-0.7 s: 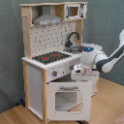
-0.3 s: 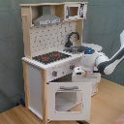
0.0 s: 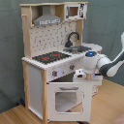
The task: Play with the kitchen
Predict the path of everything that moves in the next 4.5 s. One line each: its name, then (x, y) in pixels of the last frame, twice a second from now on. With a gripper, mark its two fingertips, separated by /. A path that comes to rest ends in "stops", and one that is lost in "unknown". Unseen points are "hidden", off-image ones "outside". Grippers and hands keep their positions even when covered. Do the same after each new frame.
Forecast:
white toy oven door: (69, 102) (69, 106) (69, 108) stops
gripper: (86, 89)/(86, 89) (88, 93)/(88, 93) (90, 97)/(90, 97) (86, 92)/(86, 92) (84, 89)/(84, 89) (78, 86)/(90, 89) (78, 82)/(89, 85) (79, 78)/(91, 81) (82, 73)/(93, 77) (85, 70)/(96, 73)

